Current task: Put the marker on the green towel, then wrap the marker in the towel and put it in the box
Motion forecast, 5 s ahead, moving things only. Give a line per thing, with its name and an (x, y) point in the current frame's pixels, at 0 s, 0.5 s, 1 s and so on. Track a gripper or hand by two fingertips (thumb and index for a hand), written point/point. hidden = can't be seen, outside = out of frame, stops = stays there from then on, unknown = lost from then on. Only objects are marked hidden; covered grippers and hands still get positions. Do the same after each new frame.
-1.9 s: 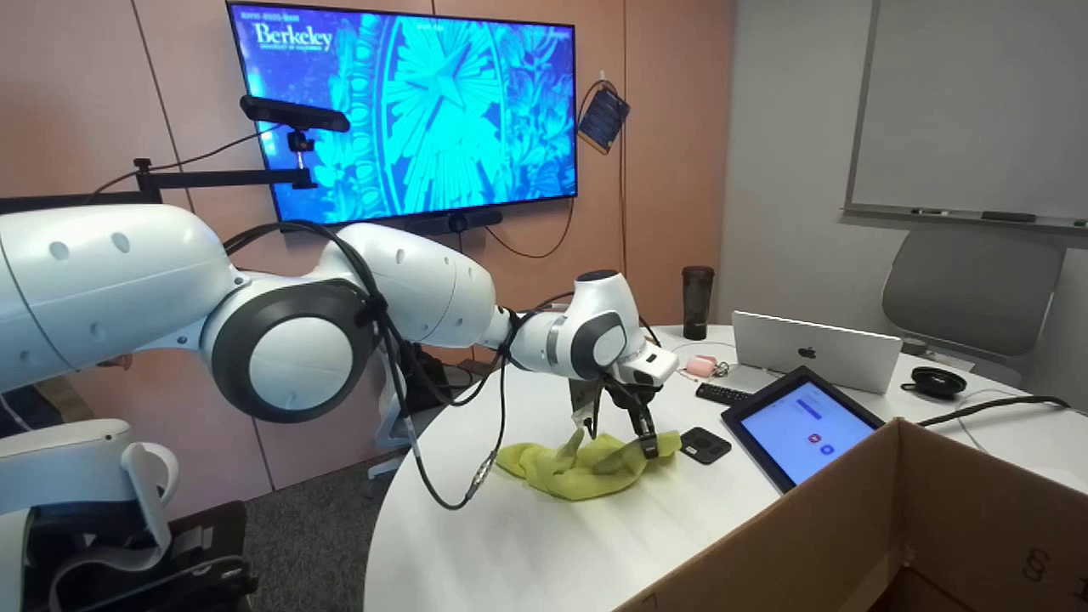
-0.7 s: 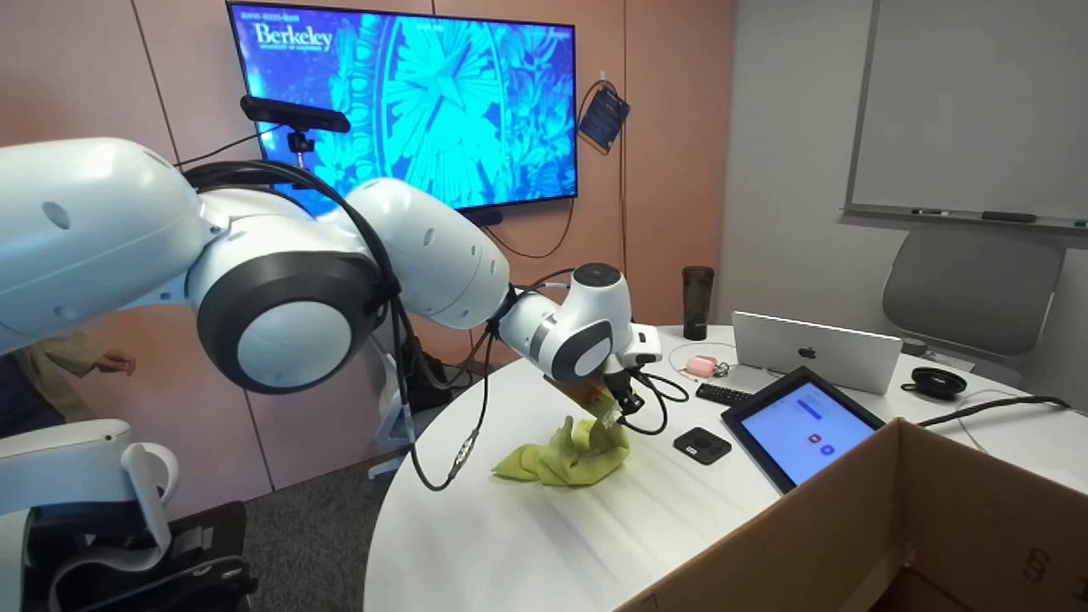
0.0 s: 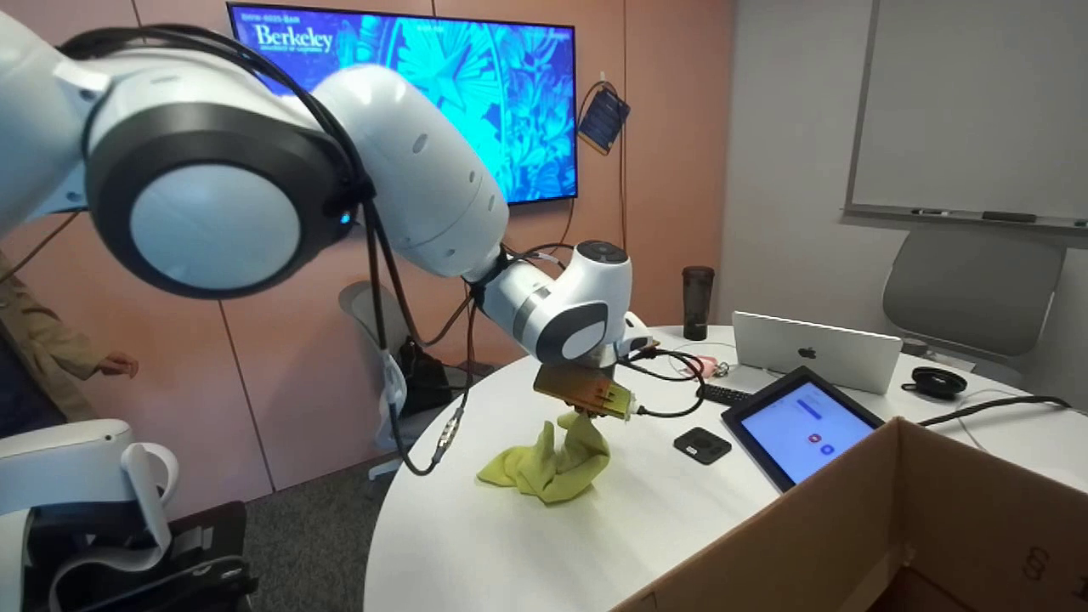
green towel: (551, 461) (522, 472) (507, 482) (502, 485) (504, 486) (505, 489) (506, 493) (508, 498) (508, 501) (512, 497) (522, 473)
human hand: (128, 359)/(138, 372) (131, 357)/(141, 371) (134, 355)/(143, 368) (138, 355)/(148, 369) (141, 356)/(152, 369) stops
gripper: (588, 423)/(587, 422) (524, 440)/(523, 440) (469, 472)/(468, 472) (482, 468)/(456, 464) (500, 437)/(451, 427) (500, 426)/(459, 408) (500, 457)/(475, 432) (511, 494)/(497, 467) (514, 511)/(505, 483) (515, 508)/(510, 490) (523, 472)/(522, 468)

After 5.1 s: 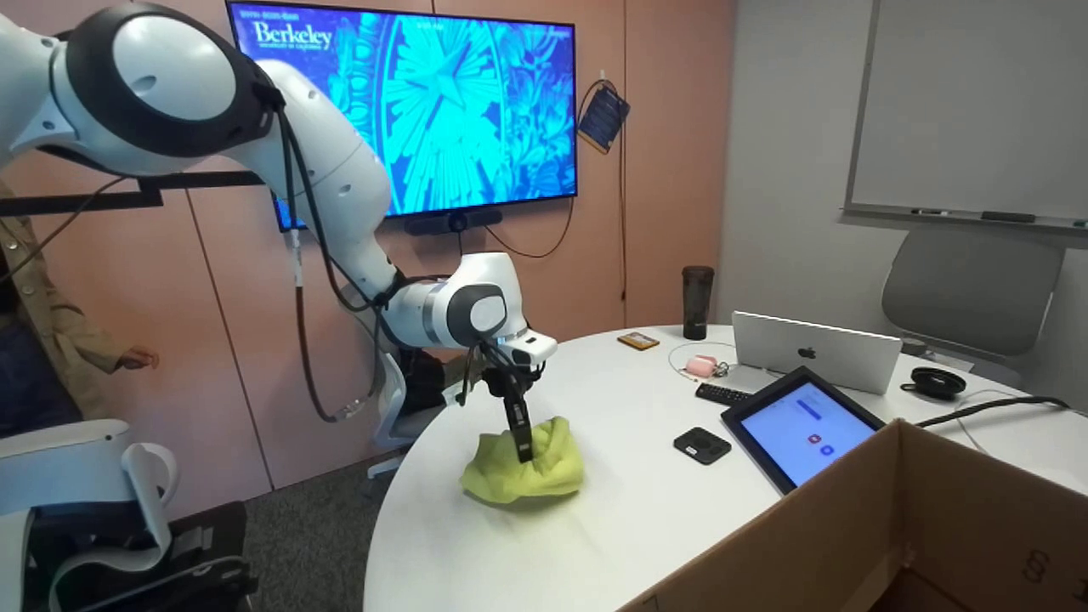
green towel: (525, 464) (552, 415) (606, 362) (695, 347) (799, 460) (884, 575) hidden hidden hidden hidden hidden
human hand: (148, 354)/(158, 364) (154, 271)/(160, 283) outside outside outside outside outside outside outside (123, 355)/(134, 366) (132, 374)/(133, 392)
gripper: (527, 458)/(526, 455) (551, 409)/(550, 407) (597, 357)/(597, 355) (671, 335)/(673, 332) (783, 419)/(788, 413) (873, 601)/(883, 593) outside outside outside outside (796, 379)/(851, 325)

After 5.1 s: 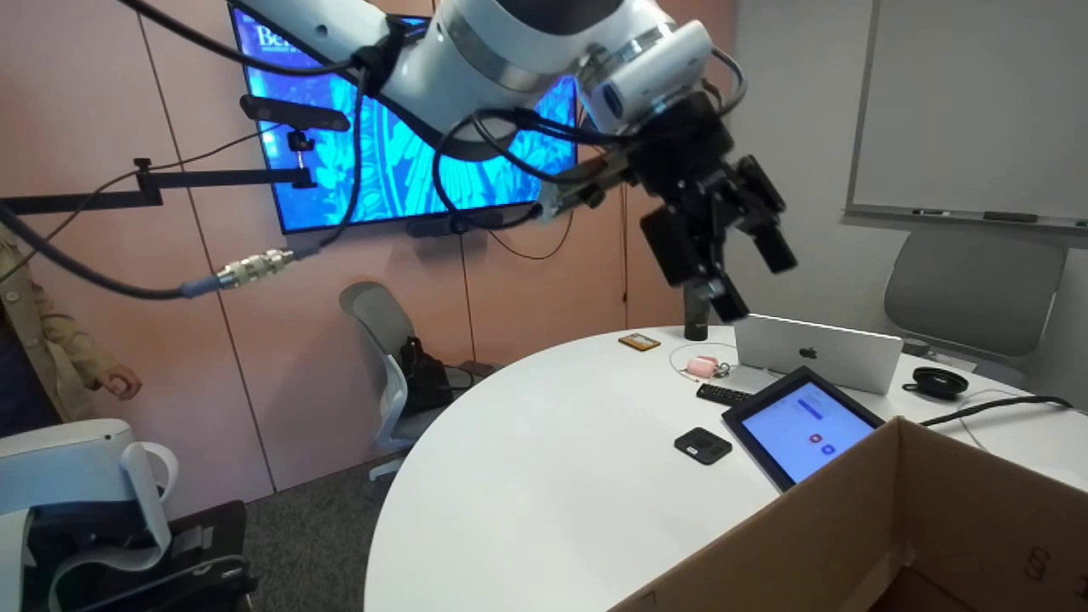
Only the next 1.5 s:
gripper: (745, 317)/(789, 271) (584, 202)/(604, 179) (480, 181)/(491, 168) (403, 166)/(409, 166)

